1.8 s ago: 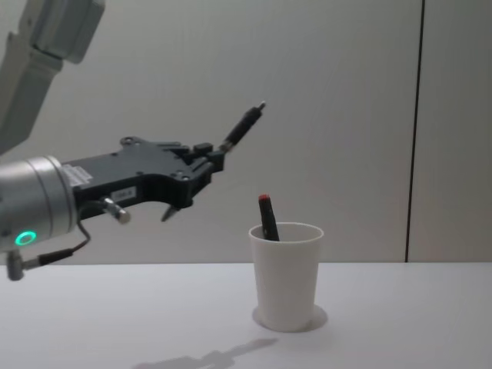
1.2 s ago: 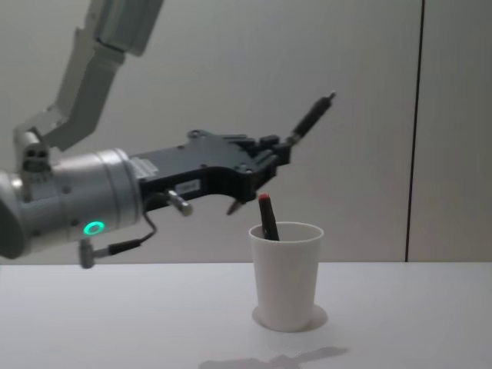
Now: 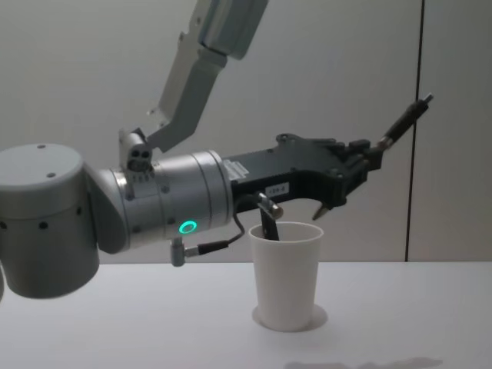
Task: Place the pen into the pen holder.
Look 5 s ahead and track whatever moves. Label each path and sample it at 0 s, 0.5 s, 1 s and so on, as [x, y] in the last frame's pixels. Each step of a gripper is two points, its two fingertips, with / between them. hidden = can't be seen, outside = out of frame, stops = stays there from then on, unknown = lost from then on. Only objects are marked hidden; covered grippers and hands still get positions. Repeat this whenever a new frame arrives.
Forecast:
black retractable pen: [374, 156] [379, 156] [383, 157] [387, 157] stops
left gripper: [364, 148]/[377, 158] [369, 149]/[382, 158] [374, 149]/[387, 158] [378, 149]/[391, 158] stops
right gripper: outside outside outside [490, 155]/[490, 183] outside outside outside [460, 116]/[489, 153] [435, 117]/[473, 155] [411, 115]/[449, 155] [400, 115]/[440, 156]

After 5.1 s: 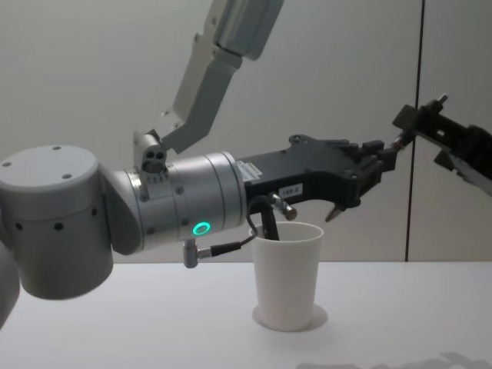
black retractable pen: [387, 157] [387, 157] [387, 157] [387, 157] [389, 157] [393, 155] [396, 153] [403, 148] [424, 134] [446, 111] [454, 101]
left gripper: [378, 149]/[391, 158] [378, 149]/[391, 158] [378, 149]/[391, 158] [378, 149]/[391, 158] [378, 149]/[391, 158] [378, 149]/[391, 158] [371, 144]/[404, 164] [362, 140]/[417, 169] [358, 138]/[420, 172] stops
right gripper: [398, 115]/[438, 156] [388, 107]/[428, 150] [382, 104]/[420, 146] [388, 109]/[411, 136] [397, 114]/[407, 127] [400, 112]/[409, 122] [402, 109]/[410, 119] [408, 105]/[416, 115] [425, 91]/[434, 100] [445, 68]/[455, 77] [454, 58]/[464, 66]

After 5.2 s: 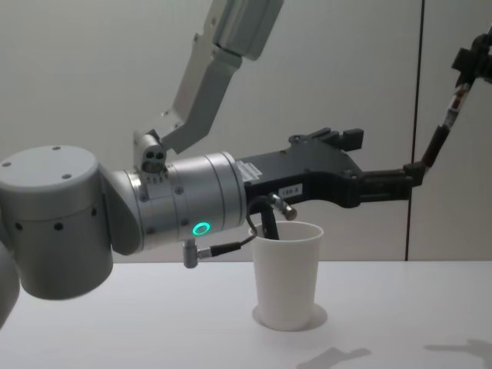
black retractable pen: [457, 100] [438, 103] [419, 106] [400, 109] [373, 122] [350, 137] [335, 145] [313, 191] [290, 254] [285, 259] [285, 259]
right gripper: [457, 58]/[467, 65] [437, 63]/[447, 70] [418, 69]/[428, 74] [399, 75]/[408, 78] [371, 88]/[380, 91] [347, 101]/[355, 105] [332, 111]/[340, 114] [319, 119]/[330, 123] [313, 122]/[331, 128] [318, 120]/[341, 128] [346, 110]/[365, 117]

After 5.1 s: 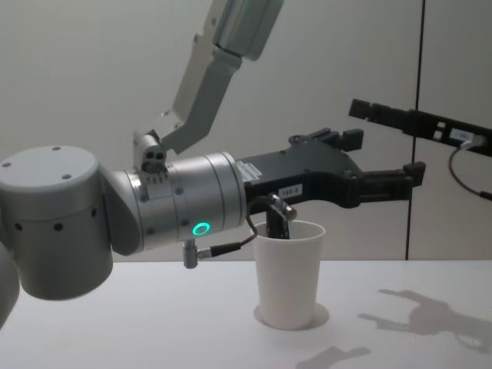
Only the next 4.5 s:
left gripper: [358, 138]/[420, 172] [358, 138]/[420, 172] [358, 138]/[420, 172] [358, 138]/[420, 172] [347, 140]/[408, 172] [304, 145]/[366, 173] [256, 151]/[320, 177] [209, 159]/[276, 182] [176, 165]/[247, 187] [175, 165]/[246, 187]
right gripper: [352, 108]/[370, 115] [391, 98]/[407, 105] [430, 106]/[446, 112] [460, 122]/[478, 128] [461, 136]/[490, 140] [442, 167]/[490, 164] [428, 190]/[486, 183] [424, 202]/[490, 192] stops

